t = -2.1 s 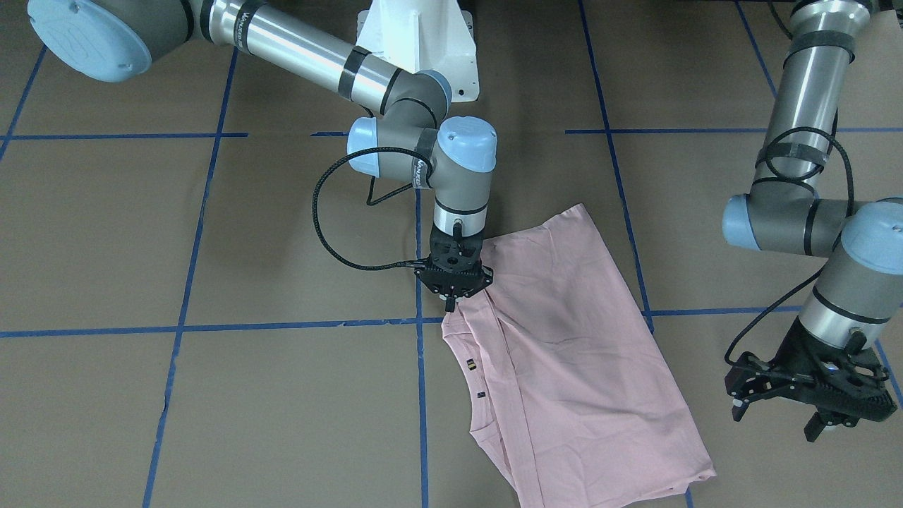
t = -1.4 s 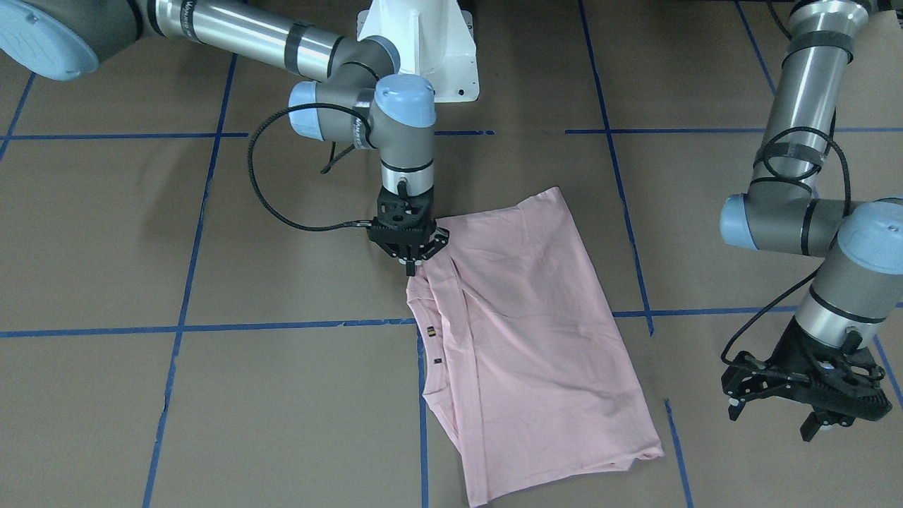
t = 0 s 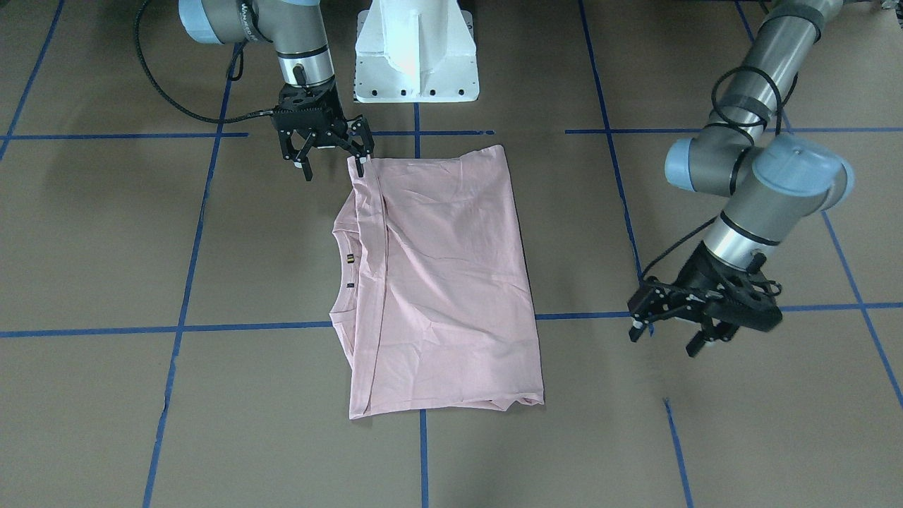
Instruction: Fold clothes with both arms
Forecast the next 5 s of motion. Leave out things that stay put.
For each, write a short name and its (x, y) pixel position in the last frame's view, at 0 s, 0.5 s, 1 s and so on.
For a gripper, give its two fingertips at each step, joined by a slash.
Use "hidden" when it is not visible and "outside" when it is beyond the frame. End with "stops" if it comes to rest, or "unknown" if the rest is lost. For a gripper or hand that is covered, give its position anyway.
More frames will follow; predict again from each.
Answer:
robot's left gripper: (689, 357)/(635, 342) (604, 230)/(562, 218) (547, 165)/(509, 161) (508, 153)/(479, 154) (505, 160)/(484, 162) (507, 159)/(484, 161) (505, 156)/(482, 158) (503, 153)/(481, 154) (501, 152)/(481, 154) (491, 152)/(489, 153) (491, 153)/(490, 153)
robot's right gripper: (359, 178)/(315, 181) (365, 172)/(318, 177) (366, 172)/(319, 177) (367, 172)/(319, 177) (367, 172)/(320, 177) (366, 173)/(319, 177) (365, 173)/(318, 178) (365, 173)/(318, 178) (365, 173)/(318, 178) (367, 172)/(320, 177) (375, 169)/(330, 171)

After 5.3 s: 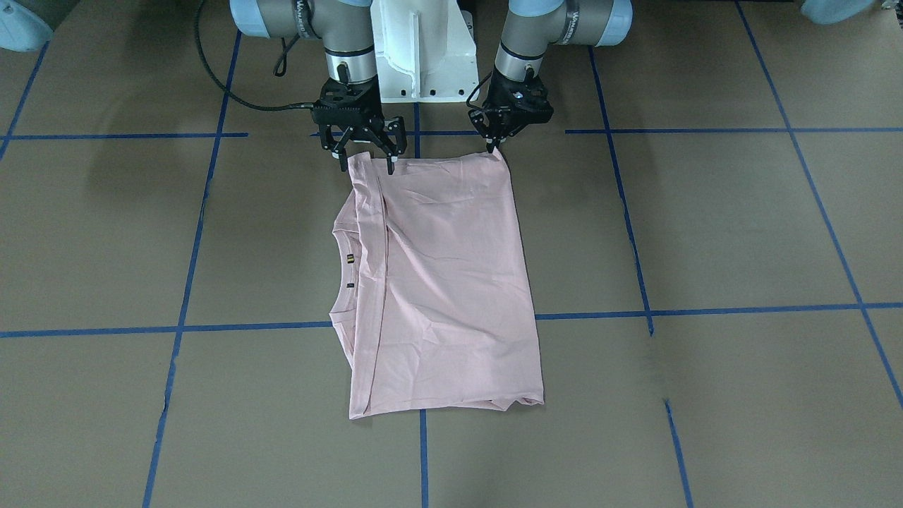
pink shirt: (439, 284) (439, 284) (439, 284) (439, 284) (439, 284) (439, 284) (439, 283) (434, 264) (428, 237) (425, 207) (425, 192)
robot's left gripper: (490, 152)/(489, 152) (488, 151)/(487, 151) (488, 151)/(487, 151) (488, 151)/(487, 151) (488, 151)/(488, 151) (488, 151)/(487, 151) (487, 151)/(486, 151) (486, 150)/(485, 150) (482, 113)/(481, 113) (495, 44)/(494, 44) (489, 67)/(488, 67)
robot's right gripper: (390, 173)/(347, 171) (396, 180)/(362, 175) (400, 177)/(367, 171) (397, 179)/(364, 173) (394, 180)/(362, 175) (392, 181)/(364, 176) (385, 181)/(376, 179) (387, 178)/(383, 177) (381, 142)/(377, 141) (367, 92)/(362, 91) (368, 98)/(364, 97)

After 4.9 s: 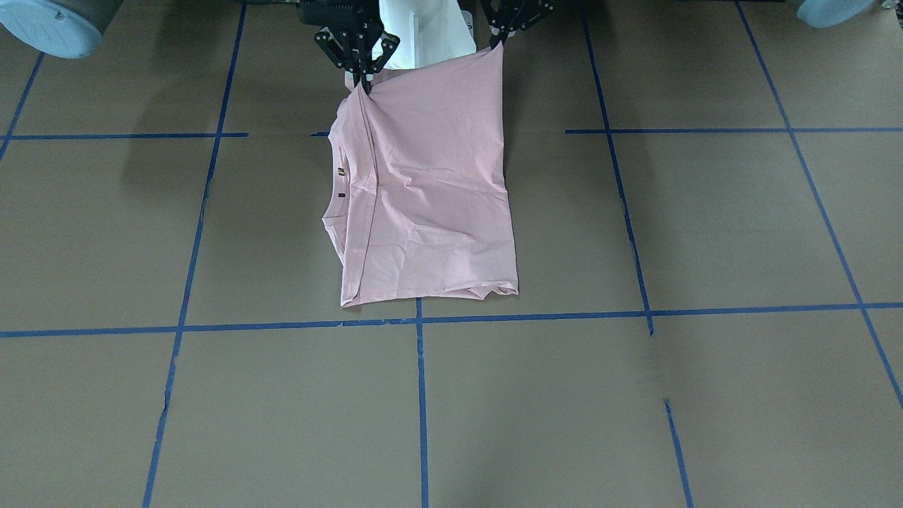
pink shirt: (425, 185) (425, 211) (425, 231) (424, 236) stops
robot's left gripper: (493, 52)/(492, 52) (488, 112)/(487, 112) (495, 194)/(493, 194) (532, 285)/(500, 283) (555, 287)/(501, 280) (608, 250)/(550, 237) (811, 214)/(741, 197) outside/(896, 189) outside outside outside
robot's right gripper: (367, 94)/(362, 93) (374, 122)/(369, 121) (379, 193)/(374, 192) (408, 278)/(372, 275) (416, 285)/(361, 283) (361, 266)/(301, 270) (157, 223)/(80, 234) (6, 208)/outside outside outside outside

